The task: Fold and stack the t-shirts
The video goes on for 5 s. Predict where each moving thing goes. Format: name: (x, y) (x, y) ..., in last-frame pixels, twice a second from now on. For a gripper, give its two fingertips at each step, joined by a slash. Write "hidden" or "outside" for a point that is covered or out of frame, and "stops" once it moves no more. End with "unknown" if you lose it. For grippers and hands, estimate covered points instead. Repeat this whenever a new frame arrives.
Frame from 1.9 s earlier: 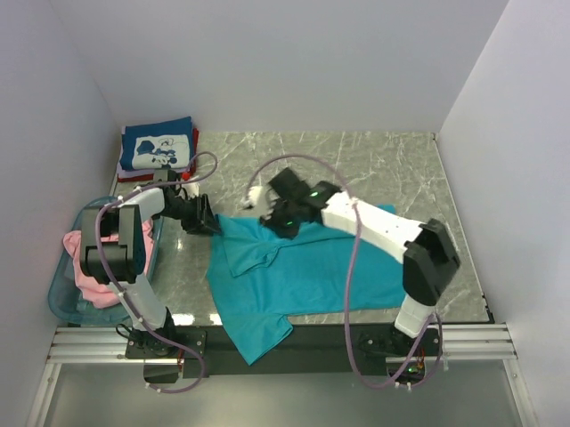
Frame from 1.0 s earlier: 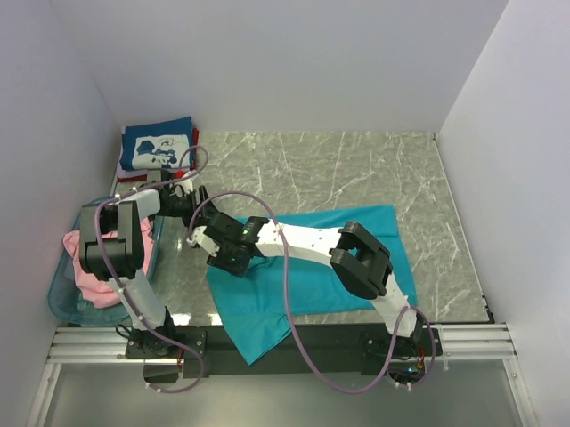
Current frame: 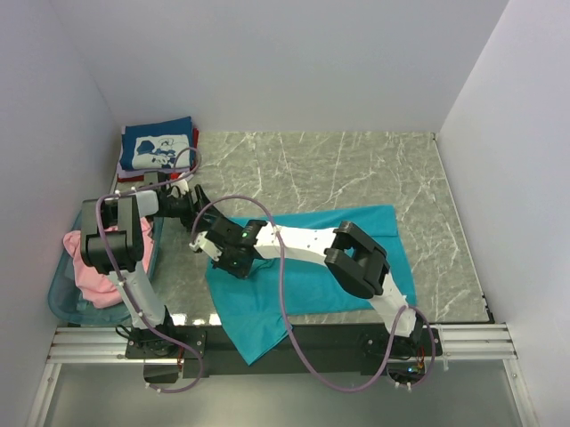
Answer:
robot's left gripper: (212, 226)/(223, 217) (210, 225)/(221, 215) (203, 218)/(213, 212) (214, 210)/(219, 209) (215, 224)/(221, 222) (216, 226)/(222, 224) (216, 226)/(219, 225) (214, 224)/(216, 223) (201, 212)/(214, 211) (198, 218)/(211, 217) (199, 218)/(212, 217)
robot's right gripper: (238, 277)/(238, 277) (238, 286)/(238, 286) (249, 266)/(253, 258) (328, 232)/(330, 228) (323, 235)/(326, 231) (324, 238)/(327, 233) (328, 239)/(328, 239) (334, 243)/(338, 238) (364, 210)/(372, 207) (382, 232)/(392, 231) (385, 235)/(393, 234)

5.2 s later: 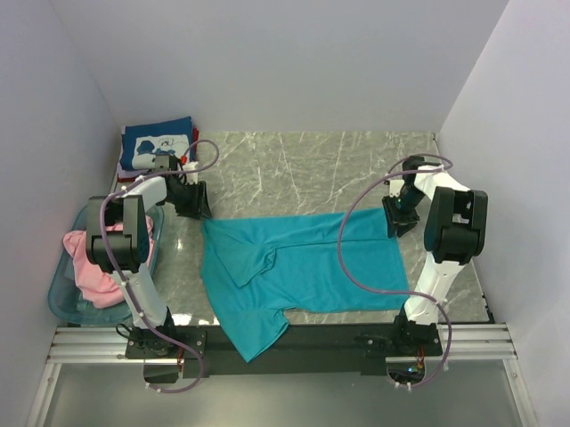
teal t-shirt: (297, 271) (297, 271) (297, 271) (297, 271) (297, 272) (297, 272) (297, 272) (297, 270) (294, 254) (290, 232) (290, 232)
robot's left gripper: (201, 217)/(212, 216) (206, 218)/(210, 218) (207, 219)/(211, 218) (210, 219)/(210, 219) (209, 219)/(209, 219) (210, 218)/(210, 218) (204, 215)/(214, 215) (216, 230)/(220, 230) (215, 214)/(217, 214) (200, 186)/(215, 185) (183, 168)/(206, 185)
robot's right gripper: (389, 237)/(397, 236) (389, 236)/(391, 236) (388, 233)/(393, 233) (392, 234)/(392, 234) (397, 239)/(397, 239) (394, 224)/(400, 223) (372, 217)/(377, 215) (373, 222)/(375, 220) (376, 207)/(377, 207) (362, 180)/(376, 171) (370, 210)/(387, 190)

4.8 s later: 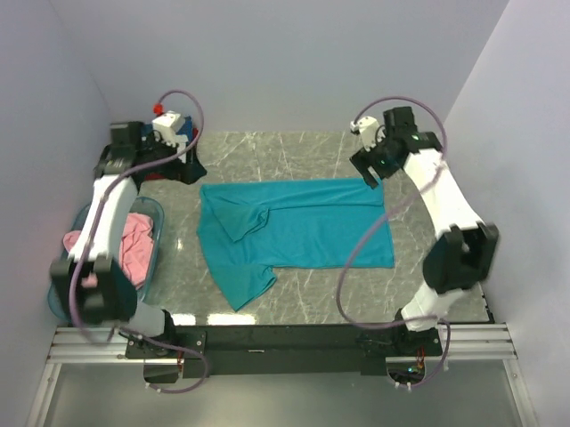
teal t-shirt: (290, 232) (290, 232) (290, 232) (290, 232) (290, 232) (291, 232) (291, 231) (293, 225) (295, 221) stops
robot's left gripper: (183, 163)/(207, 172) (201, 222)/(213, 241) (211, 249)/(218, 270) (210, 260)/(215, 278) (219, 265)/(222, 280) (227, 279)/(227, 282) (219, 280)/(219, 280) (220, 247)/(220, 247) (223, 228)/(223, 228) (222, 224)/(222, 224) (223, 222)/(223, 222)
robot's right gripper: (367, 183)/(386, 167) (377, 266)/(384, 249) (381, 267)/(385, 257) (384, 270)/(386, 264) (386, 267)/(386, 267) (387, 267)/(387, 267) (393, 260)/(393, 260) (390, 240)/(390, 240) (386, 226)/(386, 226) (384, 221)/(384, 221) (383, 221)/(383, 221)

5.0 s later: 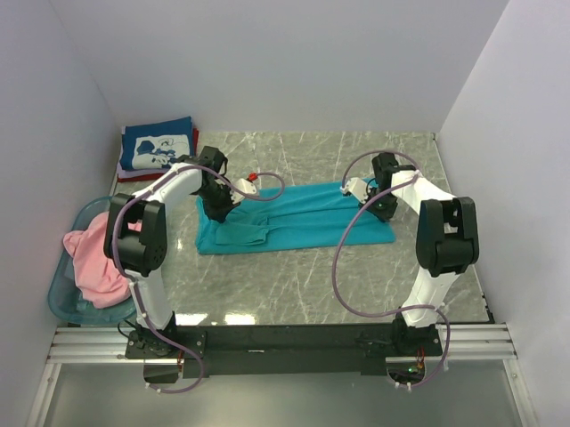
teal t-shirt: (295, 218) (295, 217) (295, 216) (295, 216) (295, 216) (296, 219) (298, 229) stops
robot's left gripper: (223, 222)/(223, 222) (221, 220)/(221, 220) (215, 214)/(219, 223) (199, 230)/(207, 237) (198, 242)/(208, 246) (204, 248)/(204, 248) (199, 262)/(202, 264) (204, 240)/(211, 244) (213, 254)/(221, 253) (218, 259)/(225, 257) (222, 260)/(224, 259)
robot's right gripper: (383, 221)/(383, 221) (382, 218)/(382, 218) (383, 214)/(387, 207) (392, 227)/(401, 225) (388, 235)/(397, 235) (395, 236)/(395, 236) (400, 251)/(400, 251) (352, 220)/(358, 218) (281, 237)/(289, 237) (266, 250)/(275, 252) (263, 258)/(269, 259)

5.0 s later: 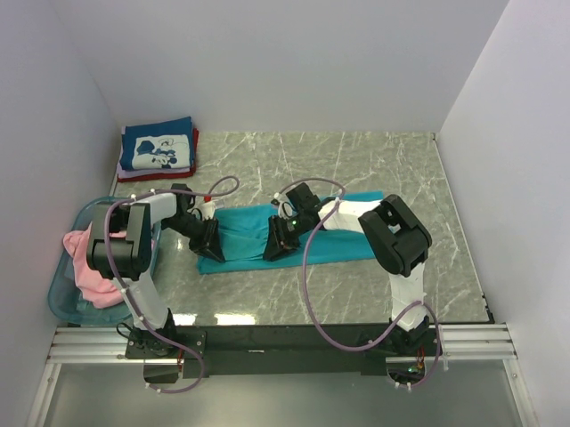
teal t-shirt: (298, 233) (298, 233) (298, 233) (298, 233) (299, 233) (300, 231) (287, 236) (288, 238) (286, 239) (277, 235) (277, 235)
robot's left gripper: (223, 260)/(224, 259) (225, 241)/(225, 241) (227, 218)/(230, 217) (221, 212)/(226, 210) (238, 236)/(243, 235) (233, 230)/(238, 229) (236, 166)/(243, 167) (237, 193)/(244, 193) (246, 201)/(251, 200) (255, 177)/(263, 177) (254, 193)/(258, 191)
robot's right gripper: (263, 258)/(269, 259) (264, 249)/(264, 249) (270, 229)/(277, 233) (306, 215)/(310, 216) (339, 214)/(342, 213) (351, 219)/(354, 217) (330, 252)/(333, 250) (327, 248)/(329, 247) (309, 281)/(310, 280) (301, 224)/(303, 223) (292, 199)/(294, 199)

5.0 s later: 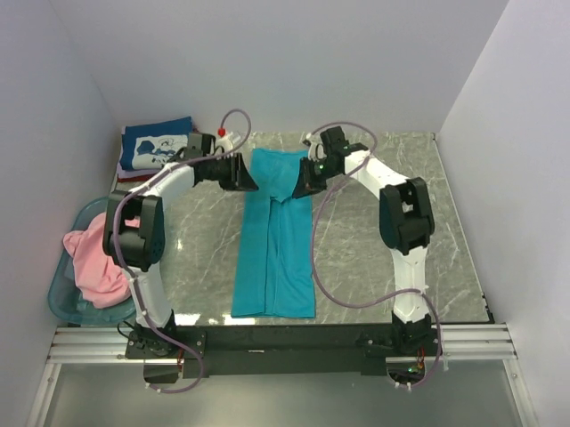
teal t-shirt: (277, 235) (277, 232) (278, 217) (278, 214) (278, 214) (278, 214) (278, 214) (278, 214) (280, 216) (281, 214) (281, 204)
robot's left gripper: (253, 189)/(258, 188) (257, 212)/(260, 211) (260, 196)/(264, 193) (230, 147)/(249, 155) (218, 189)/(229, 218) (234, 278)/(231, 296) (238, 280)/(236, 294) (241, 282)/(239, 291) (241, 286)/(241, 286) (243, 275)/(243, 275) (247, 222)/(247, 222)
robot's right gripper: (293, 197)/(294, 197) (293, 198)/(293, 198) (301, 176)/(302, 176) (308, 125)/(330, 115) (301, 223)/(310, 192) (306, 292)/(305, 274) (303, 299)/(301, 282) (298, 289)/(298, 287) (303, 288)/(303, 288) (306, 275)/(306, 275) (307, 226)/(307, 226)

